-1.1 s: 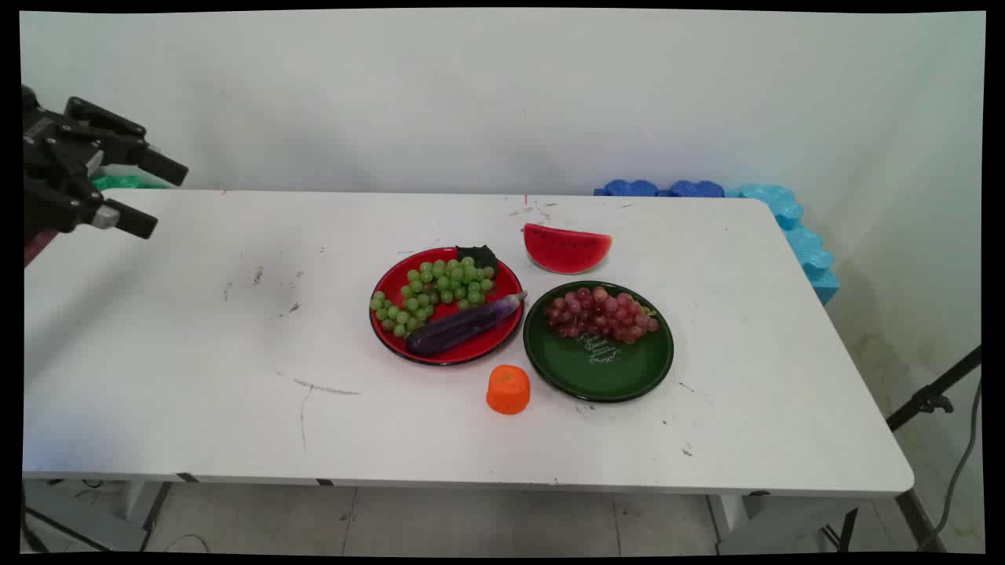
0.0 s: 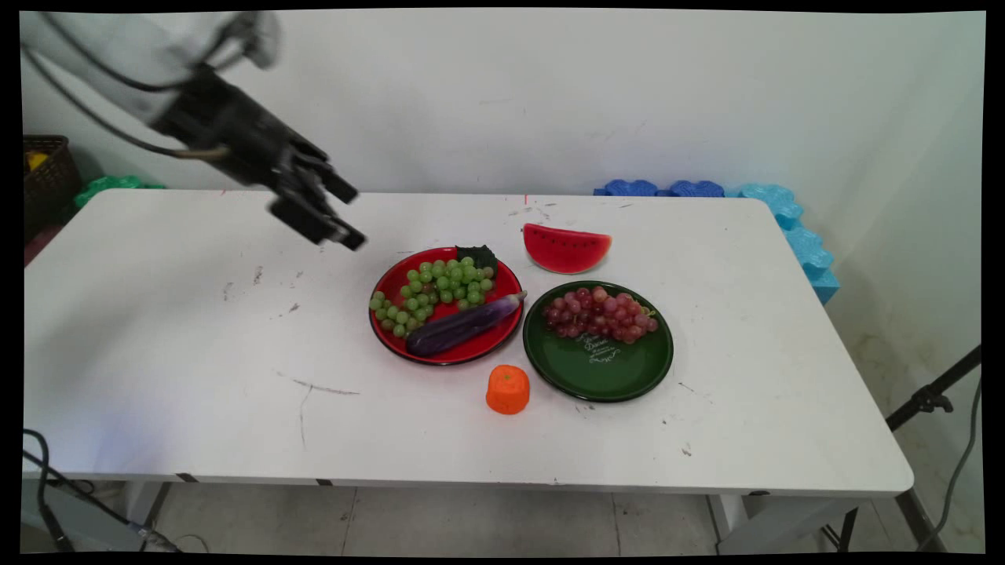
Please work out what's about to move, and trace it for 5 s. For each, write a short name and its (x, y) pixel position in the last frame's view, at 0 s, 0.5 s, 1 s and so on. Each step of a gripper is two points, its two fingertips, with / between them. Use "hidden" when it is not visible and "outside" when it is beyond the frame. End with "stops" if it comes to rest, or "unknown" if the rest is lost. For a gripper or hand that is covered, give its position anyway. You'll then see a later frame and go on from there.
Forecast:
purple eggplant: (463, 326) (463, 326) (463, 326) (465, 326) (470, 326) (475, 325) (479, 310) (486, 302) (474, 359) (474, 392) (474, 413)
black robot gripper: (361, 243)/(353, 196) (416, 286)/(408, 244) (448, 315)/(437, 280) (464, 327)/(452, 297) (473, 330)/(461, 304) (481, 334)/(470, 312) (487, 319)/(475, 299) (496, 314)/(486, 288) (482, 374)/(473, 346) (480, 408)/(472, 379) (479, 428)/(473, 400)

